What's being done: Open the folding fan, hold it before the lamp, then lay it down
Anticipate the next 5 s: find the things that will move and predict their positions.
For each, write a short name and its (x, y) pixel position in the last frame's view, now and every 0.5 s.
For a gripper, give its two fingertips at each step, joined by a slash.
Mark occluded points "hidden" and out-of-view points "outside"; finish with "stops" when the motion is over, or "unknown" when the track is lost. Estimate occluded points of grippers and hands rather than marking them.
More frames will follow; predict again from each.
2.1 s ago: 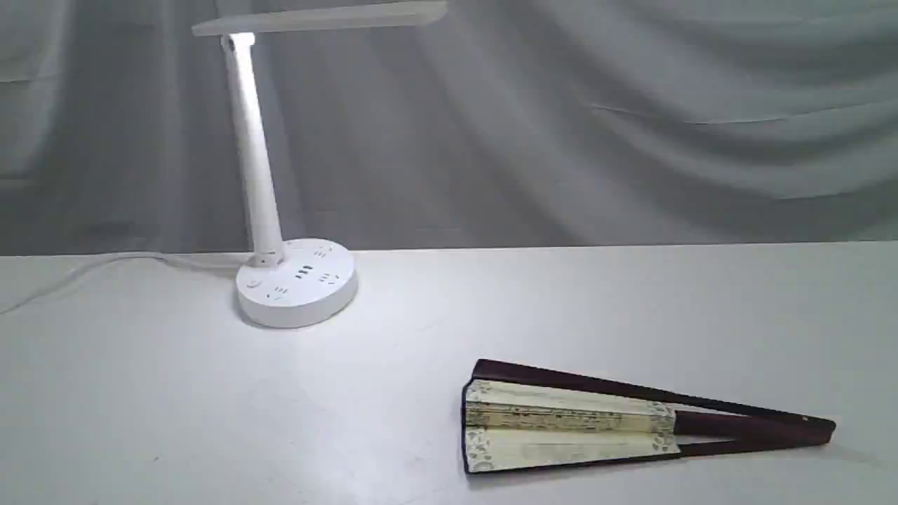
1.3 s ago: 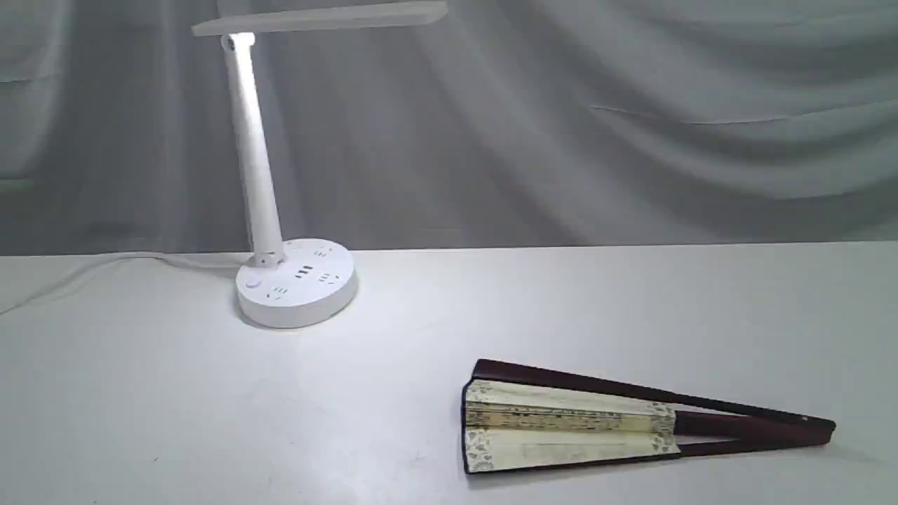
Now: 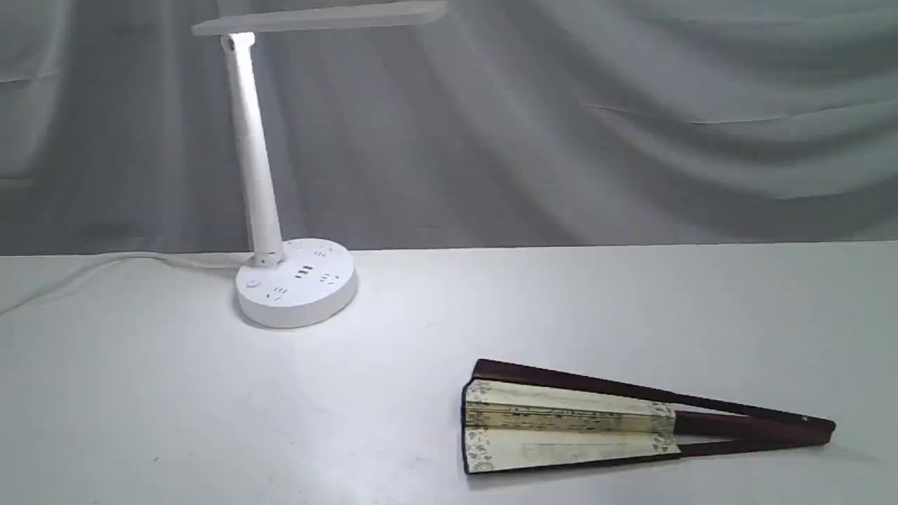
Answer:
folding paper fan: (617, 421) (617, 421) (617, 421) (617, 421) (617, 421) (617, 421) (617, 421) (617, 421) (618, 420) (619, 418) (635, 409)
robot's left gripper: outside outside (6, 283)/(6, 283) (100, 349)/(101, 349) (106, 360)/(107, 360) (110, 368)/(110, 368) stops
robot's right gripper: outside outside outside (809, 346)/(844, 338) (706, 388)/(755, 367) (602, 376)/(640, 354) (548, 380)/(582, 354) (537, 410)/(566, 378) (536, 428)/(564, 396) (534, 414)/(570, 391) (542, 367)/(586, 361)

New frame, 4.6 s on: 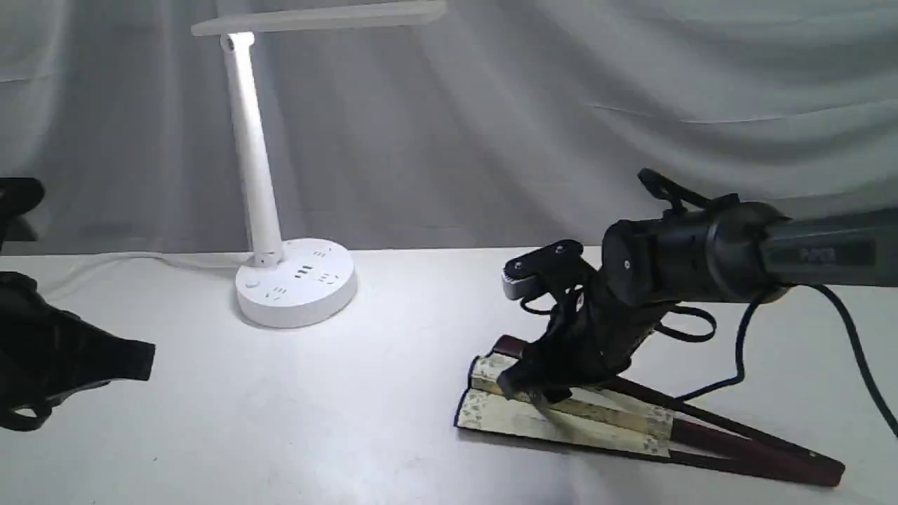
folding paper fan: (619, 418) (639, 406) (656, 396) (659, 394) (659, 394) (659, 394) (659, 394) (647, 387) (627, 374) (610, 349) (603, 367)
robot's right gripper: (535, 403)/(574, 383) (555, 363)/(599, 360) (595, 344)/(640, 349) (610, 330)/(656, 334) (674, 349)/(714, 361) (700, 361)/(736, 373) (704, 371)/(741, 386) (676, 393)/(707, 413) (660, 384)/(666, 390) (631, 343)/(634, 348) (625, 348)/(626, 354)

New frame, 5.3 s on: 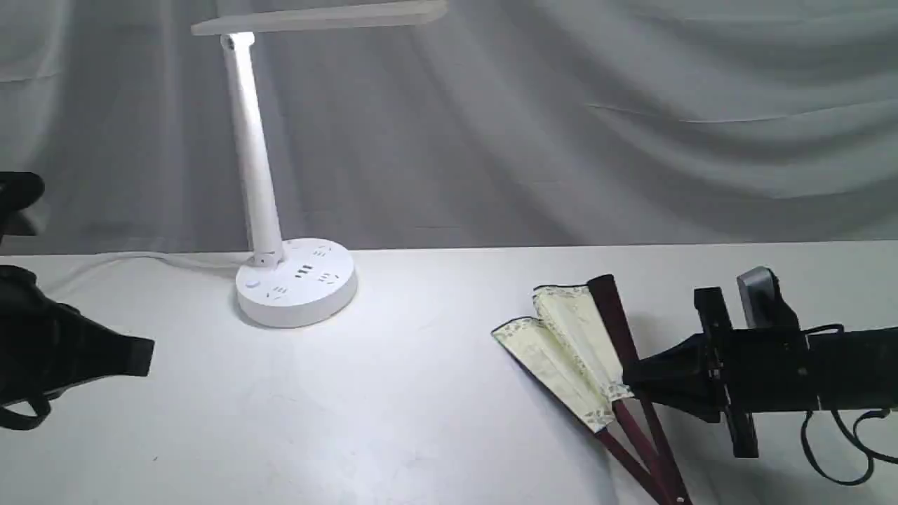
folding paper fan: (599, 377) (605, 355) (610, 332) (610, 328) (608, 330) (607, 330) (606, 330) (606, 331) (605, 328) (604, 323) (607, 306)
robot's left gripper: (108, 359)/(108, 359) (121, 336)/(121, 336) (259, 296)/(259, 296) (333, 273)/(333, 273) (373, 314)/(386, 312) (460, 354)/(479, 323) (513, 338)/(514, 300) (542, 324)/(542, 288) (569, 320)/(568, 297) (567, 309)/(567, 308) (556, 297)/(555, 296)
robot's right gripper: (624, 377)/(626, 383) (633, 317)/(634, 323) (634, 323)/(635, 329) (634, 321)/(636, 327) (634, 325)/(635, 331) (633, 328)/(635, 334) (633, 330)/(635, 336) (633, 335)/(634, 341) (633, 335)/(635, 340) (633, 334)/(635, 339) (636, 306)/(637, 312)

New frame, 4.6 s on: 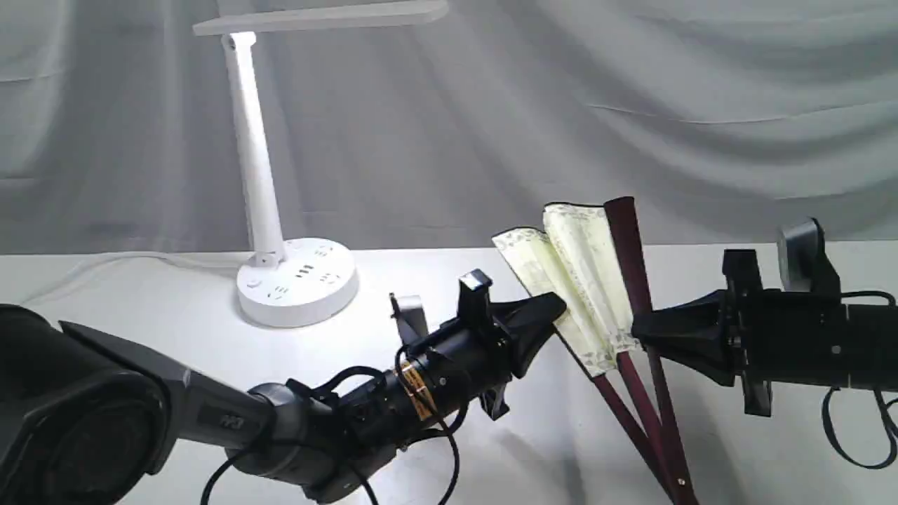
folding paper fan: (603, 323) (608, 302) (613, 281) (630, 274) (646, 268) (631, 254) (629, 268) (623, 260) (604, 251) (538, 255) (490, 247)
robot's left gripper: (564, 307)/(564, 305) (551, 294)/(551, 292) (520, 300)/(519, 298) (507, 309)/(506, 308) (484, 312)/(484, 310) (453, 295)/(453, 293) (443, 324)/(442, 322) (451, 324)/(450, 321) (427, 301)/(426, 298) (352, 315)/(351, 312) (299, 303)/(297, 300)
robot's right gripper: (633, 330)/(635, 336) (637, 303)/(638, 309) (692, 287)/(693, 293) (781, 276)/(781, 282) (799, 287)/(799, 293) (811, 281)/(811, 288) (821, 296)/(821, 304) (840, 301)/(840, 309) (809, 286)/(808, 294) (729, 291)/(728, 299) (680, 294)/(680, 301)

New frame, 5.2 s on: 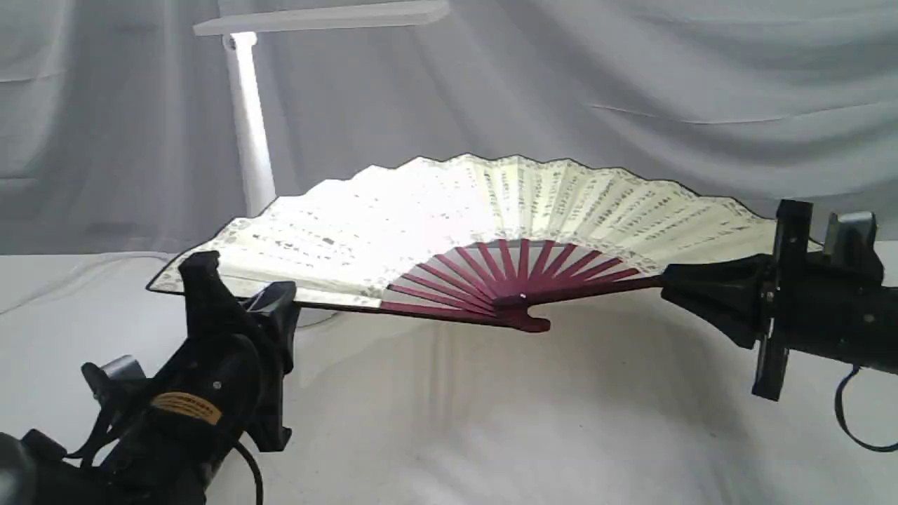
folding paper fan: (478, 240) (431, 197) (393, 156) (391, 126) (389, 111) (386, 108) (386, 108) (386, 108) (391, 130) (406, 168) (462, 237)
robot's left gripper: (287, 292)/(285, 289) (221, 251)/(219, 248) (196, 214)/(193, 209) (179, 182)/(176, 177) (174, 179)/(171, 175) (171, 178)/(168, 173) (171, 178)/(168, 173) (171, 178)/(168, 173) (171, 178)/(168, 173) (192, 230)/(190, 226) (249, 286)/(248, 283)
robot's right gripper: (670, 281)/(669, 289) (599, 216)/(599, 223) (587, 194)/(587, 202) (598, 132)/(598, 140) (599, 121)/(599, 130) (598, 120)/(597, 129) (597, 120)/(597, 129) (597, 120)/(597, 129) (597, 120)/(597, 129) (598, 168)/(599, 176) (641, 251)/(642, 260)

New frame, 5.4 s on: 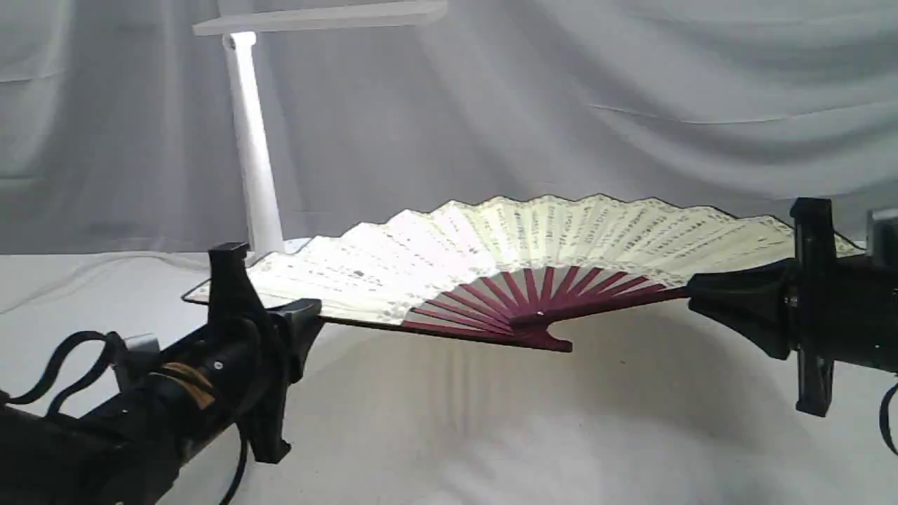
folding paper fan: (523, 271) (585, 305) (620, 329) (623, 338) (623, 345) (615, 349) stops
robot's left gripper: (317, 313)/(316, 309) (366, 338)/(366, 335) (355, 349)/(344, 310) (380, 362)/(370, 300) (380, 362)/(377, 302) (377, 386)/(393, 327) (259, 387)/(309, 341) (130, 390)/(153, 386) (65, 461)/(65, 461) (22, 462)/(22, 462) (17, 454)/(17, 454)
robot's right gripper: (695, 289)/(696, 297) (726, 311)/(728, 319) (731, 359)/(733, 366) (747, 373)/(750, 380) (755, 387)/(780, 427) (744, 380)/(778, 429) (785, 424)/(834, 465) (733, 480)/outside outside (886, 485)/outside outside

